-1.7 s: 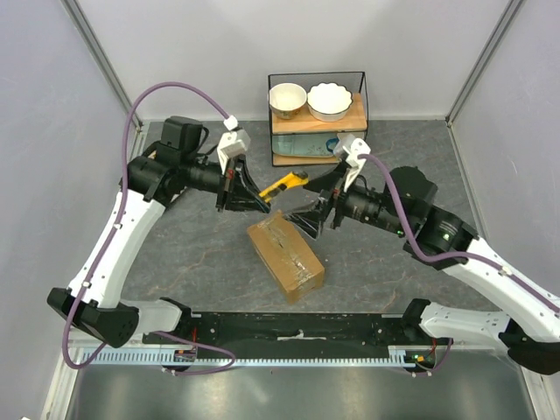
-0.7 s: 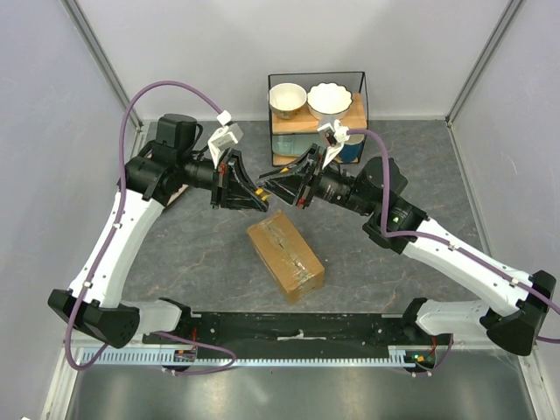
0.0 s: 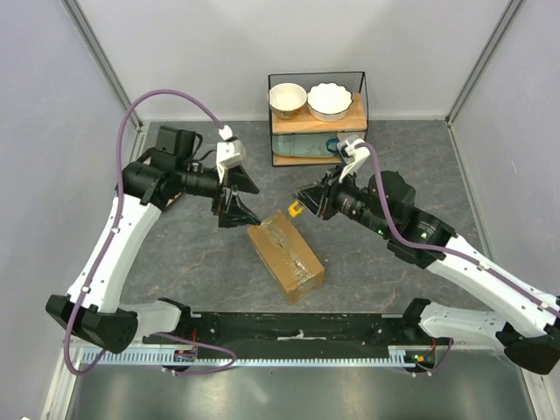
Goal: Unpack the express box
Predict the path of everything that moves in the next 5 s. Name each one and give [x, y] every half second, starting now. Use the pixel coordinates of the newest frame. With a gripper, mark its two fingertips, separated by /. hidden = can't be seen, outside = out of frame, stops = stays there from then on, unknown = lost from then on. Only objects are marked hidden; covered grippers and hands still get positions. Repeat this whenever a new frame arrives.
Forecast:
taped cardboard box: [285, 255] [285, 255] [282, 256] [278, 257] [269, 257] [254, 251] [248, 247] [249, 247] [251, 247] stops
yellow utility knife: [309, 200] [326, 249] [328, 266] [324, 271] [316, 269] [302, 250] [309, 231] [327, 223] [324, 215] stops
robot's left gripper: [260, 192]/[262, 221] [270, 220]/[268, 249] [289, 222]/[285, 251] [287, 216]/[285, 243] [265, 220]/[265, 248] [264, 223]/[263, 252] [272, 224]/[269, 254] [276, 224]/[271, 256] [278, 230]/[273, 261] [276, 225]/[276, 256] [277, 224]/[280, 255]
robot's right gripper: [294, 191]/[297, 190] [318, 246]/[321, 245] [324, 280]/[326, 279] [315, 280]/[317, 280] [307, 259]/[309, 259] [296, 247]/[299, 246] [298, 227]/[300, 227] [323, 216]/[325, 217] [321, 205]/[322, 207] [317, 204]/[318, 206] [315, 203]/[317, 204]

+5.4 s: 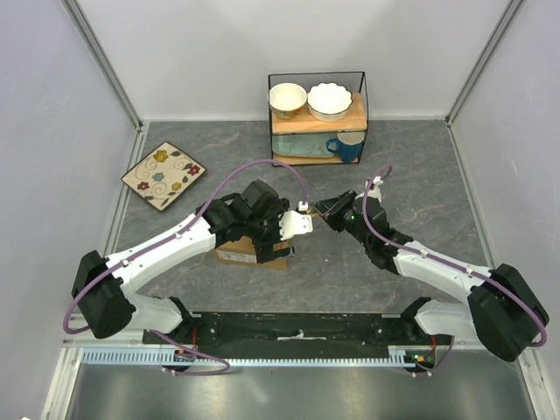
yellow utility knife: [321, 211] [321, 211] [320, 213] [319, 213] [319, 213] [318, 213] [315, 213] [312, 215] [311, 218] [311, 221] [312, 224]
robot's right gripper: [313, 204]/[314, 205] [312, 204]/[313, 205] [310, 205]/[311, 207] [310, 207]/[312, 208] [310, 205]/[311, 206] [309, 206]/[310, 207] [305, 205]/[307, 207] [303, 207]/[304, 208] [300, 209]/[302, 210] [300, 213]/[302, 214] [301, 215]/[303, 217]

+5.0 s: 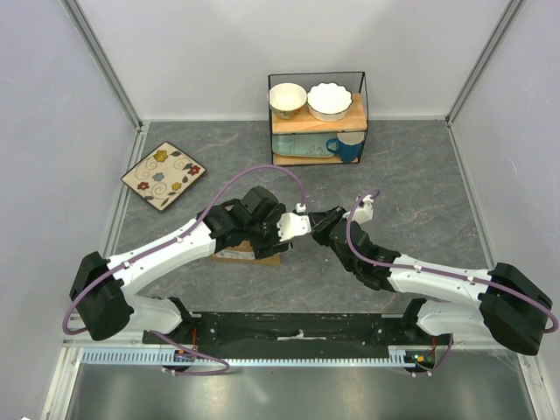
taped cardboard box: [247, 239] [246, 239] [245, 239] [244, 239] [244, 238] [244, 237] [242, 235] [239, 232] [238, 231] [238, 233] [237, 238]
yellow utility knife: [312, 224] [311, 225] [309, 228] [308, 231] [309, 238] [309, 242] [311, 247] [319, 245] [303, 256] [290, 252] [285, 229]
robot's left gripper: [271, 227]/[276, 250] [271, 227]/[276, 250] [271, 227]/[276, 249] [271, 227]/[276, 249] [271, 226]/[276, 247] [270, 226]/[276, 247] [270, 226]/[276, 247] [258, 209]/[268, 238] [183, 178]/[206, 196] [189, 185]/[209, 201] [194, 220]/[209, 241]
robot's right gripper: [301, 215]/[303, 217] [300, 217]/[302, 219] [299, 220]/[301, 221] [299, 226]/[300, 228] [299, 238]/[300, 239] [299, 242]/[300, 243] [299, 250]/[301, 251] [314, 246]/[316, 246] [298, 255]/[301, 256] [280, 257]/[283, 257] [279, 229]/[281, 229]

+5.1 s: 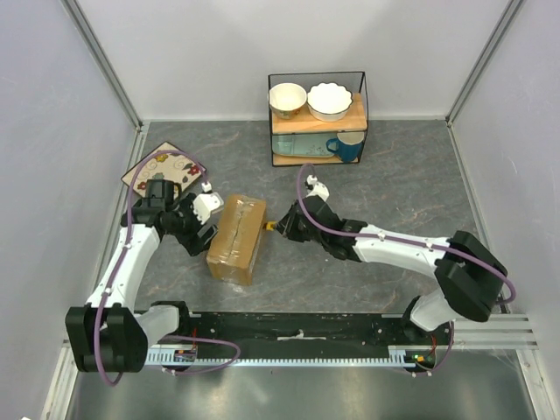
taped cardboard box: [237, 239] [233, 236] [233, 234] [234, 234] [235, 234] [237, 232] [239, 229] stops
yellow utility knife: [284, 227] [264, 208] [272, 193] [285, 196] [299, 206] [308, 218] [313, 228] [305, 229] [303, 230] stops
robot's left gripper: [196, 225]/[210, 246] [207, 250]/[215, 271] [228, 258]/[230, 280] [225, 229]/[223, 263] [245, 233]/[237, 264] [257, 226]/[250, 257] [260, 220]/[258, 251] [256, 218]/[260, 248] stops
robot's right gripper: [277, 226]/[279, 227] [256, 209]/[258, 210] [258, 195]/[260, 196] [282, 191]/[284, 192] [297, 206]/[299, 207] [311, 222]/[312, 223] [308, 229]/[309, 230] [296, 229]/[298, 230] [292, 229]/[293, 230] [292, 226]/[293, 227] [288, 229]/[289, 230]

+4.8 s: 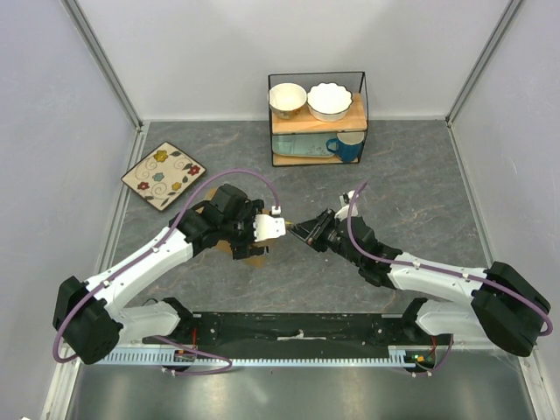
taped cardboard box: [237, 227] [235, 225] [232, 222] [231, 224] [229, 226] stops
yellow utility knife: [301, 230] [293, 237] [283, 250] [291, 249] [291, 248] [287, 247] [284, 246] [278, 249] [275, 253] stops
robot's left gripper: [253, 220]/[256, 249] [251, 222]/[254, 243] [252, 217]/[256, 235] [249, 225]/[252, 245] [249, 228]/[251, 248] stops
robot's right gripper: [289, 228]/[290, 230] [283, 230]/[284, 231] [271, 248]/[272, 249] [287, 240]/[288, 242] [281, 248]/[283, 249] [276, 245]/[277, 246] [273, 245]/[274, 246] [267, 248]/[268, 249] [263, 254]/[265, 255] [264, 259]/[265, 260] [265, 254]/[266, 255]

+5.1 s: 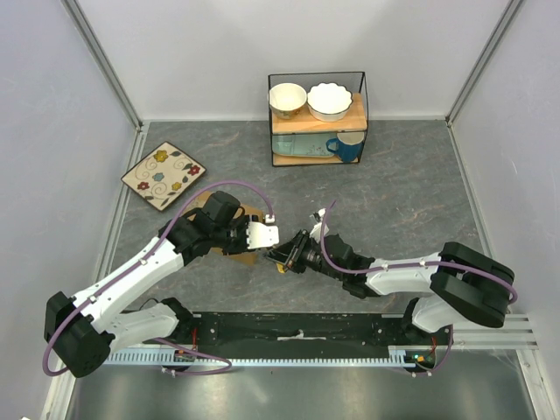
taped cardboard box: [226, 227] [222, 233] [214, 251] [210, 240] [239, 221] [257, 222] [261, 226] [262, 226] [261, 226] [258, 227] [247, 234]
yellow utility knife: [276, 255] [273, 254] [270, 253] [262, 236] [281, 227] [302, 238] [311, 245] [310, 245] [308, 247] [312, 248] [334, 241]
robot's left gripper: [247, 232]/[248, 245] [246, 232]/[247, 245] [246, 242]/[245, 254] [248, 261]/[245, 270] [246, 279]/[239, 294] [254, 204]/[254, 228] [263, 193]/[263, 215] [272, 195]/[270, 217] [277, 195]/[273, 219] [275, 204]/[273, 212] [260, 212]/[259, 218]
robot's right gripper: [265, 254]/[266, 255] [262, 253]/[263, 254] [258, 252]/[259, 253] [252, 246]/[253, 246] [276, 221]/[277, 222] [296, 245]/[298, 245] [306, 246]/[308, 247] [303, 247]/[305, 248] [297, 251]/[299, 252] [301, 252]/[302, 253] [329, 248]/[332, 248]

